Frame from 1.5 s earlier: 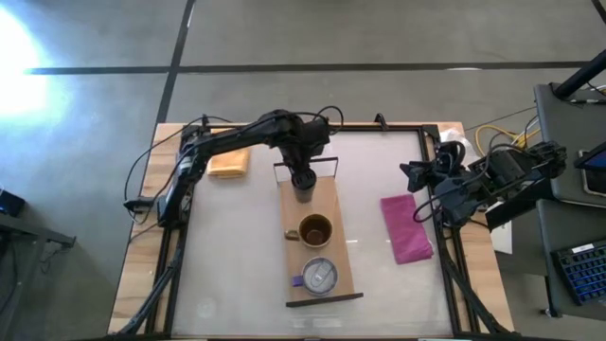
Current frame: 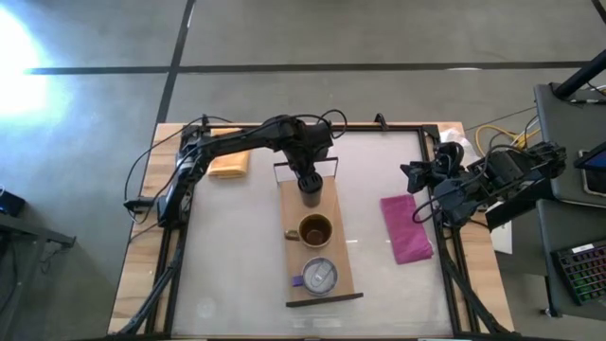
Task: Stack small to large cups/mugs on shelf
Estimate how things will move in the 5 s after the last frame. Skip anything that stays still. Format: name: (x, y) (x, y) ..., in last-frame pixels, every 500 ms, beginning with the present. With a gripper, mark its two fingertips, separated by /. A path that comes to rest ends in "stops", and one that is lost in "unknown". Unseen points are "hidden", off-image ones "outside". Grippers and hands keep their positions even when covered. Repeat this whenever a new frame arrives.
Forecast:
robot's left gripper: (307, 173)/(307, 173) (308, 176)/(308, 176) (307, 177)/(307, 177) (307, 176)/(308, 179) (304, 166)/(306, 170) (302, 151)/(304, 156) (320, 195)/(318, 200) (331, 239)/(325, 245) (282, 213)/(278, 218) (245, 195)/(243, 199) (229, 196)/(227, 201)
robot's right gripper: (402, 166)/(410, 164) (402, 166)/(411, 164) (403, 166)/(411, 164) (403, 166)/(411, 164) (403, 166)/(411, 164) (394, 175)/(400, 170) (389, 213)/(384, 202) (385, 267)/(370, 253) (419, 226)/(406, 215) (428, 205)/(419, 194) (423, 207)/(415, 196)

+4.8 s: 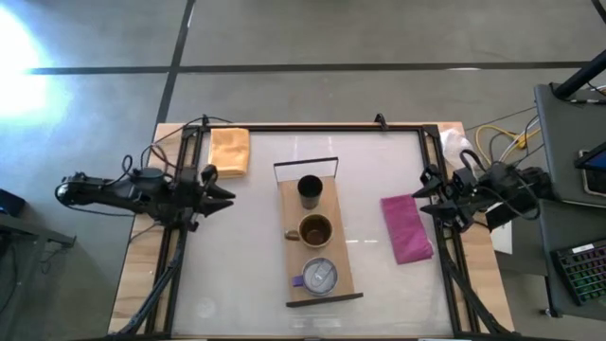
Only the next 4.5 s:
robot's left gripper: (235, 195)/(234, 200) (233, 203)/(231, 207) (241, 207)/(240, 211) (243, 210)/(243, 213) stops
robot's right gripper: (421, 208)/(413, 197) (411, 209)/(405, 198) (397, 208)/(393, 198) (391, 212)/(388, 201) stops

